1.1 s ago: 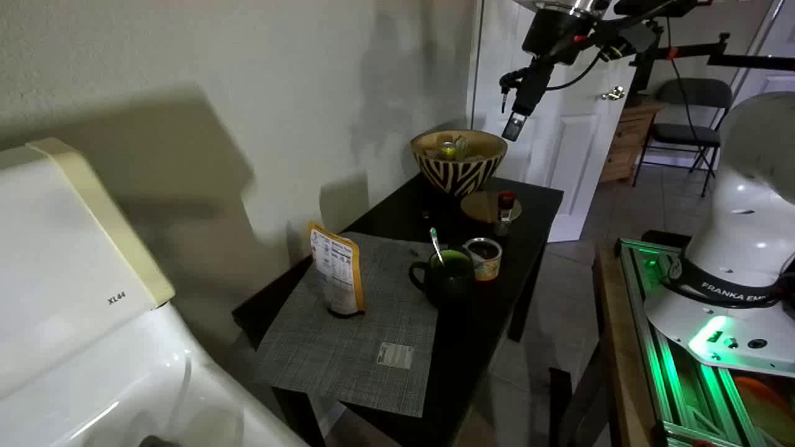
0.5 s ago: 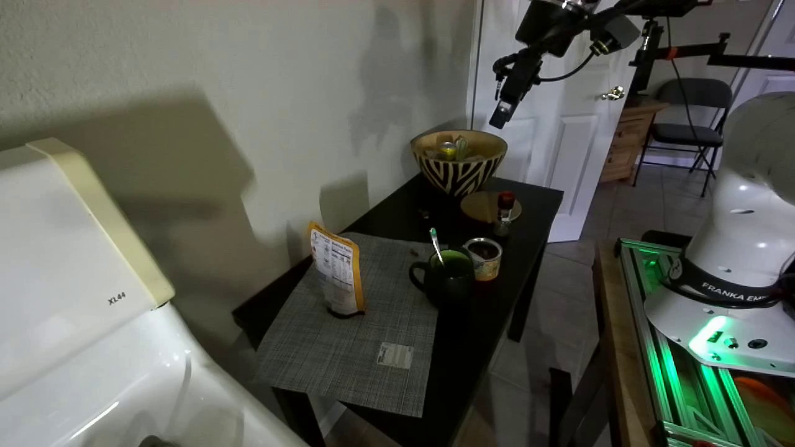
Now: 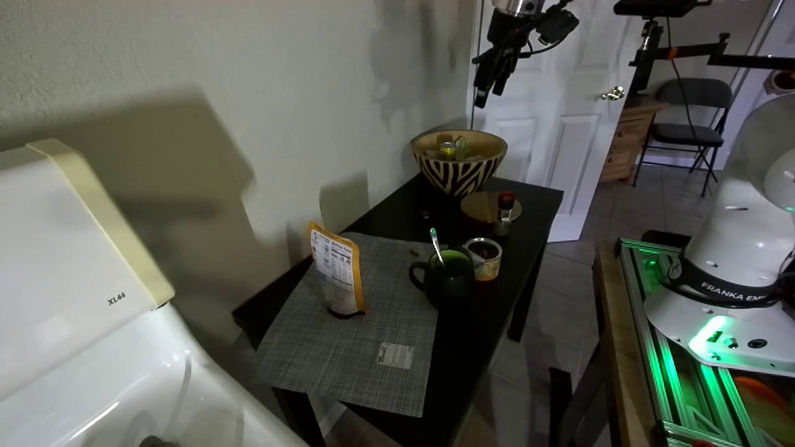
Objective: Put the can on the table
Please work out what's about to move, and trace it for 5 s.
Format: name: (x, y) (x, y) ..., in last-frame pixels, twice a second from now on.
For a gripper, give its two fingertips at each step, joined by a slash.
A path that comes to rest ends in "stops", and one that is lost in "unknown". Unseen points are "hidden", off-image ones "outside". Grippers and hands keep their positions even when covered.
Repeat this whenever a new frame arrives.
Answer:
yellow and blue can: (447, 165) (447, 165) (447, 165) (447, 165) (447, 165) (447, 165) (447, 165) (449, 152) (451, 130) (453, 108) (432, 153)
gripper: (496, 94)/(481, 107) (497, 98)/(478, 102) (491, 99)/(474, 104) (479, 104)/(463, 113) (472, 125)/(458, 134) (465, 141)/(451, 149) (457, 142)/(444, 150) (452, 149)/(443, 155) (454, 123)/(446, 128) (459, 86)/(456, 92) (434, 128)/(435, 136)

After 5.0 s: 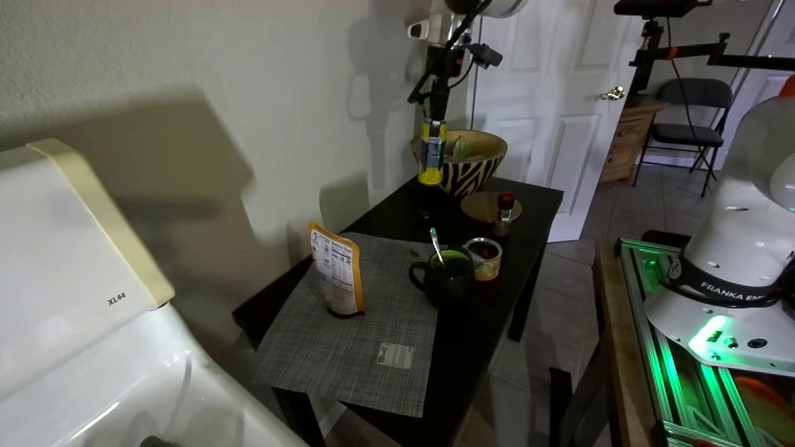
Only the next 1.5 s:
yellow and blue can: (432, 153) (422, 195) (427, 205) (430, 205)
gripper: (434, 128)/(435, 136) (422, 173)/(422, 184) (429, 185)/(427, 196) (431, 184)/(428, 195)

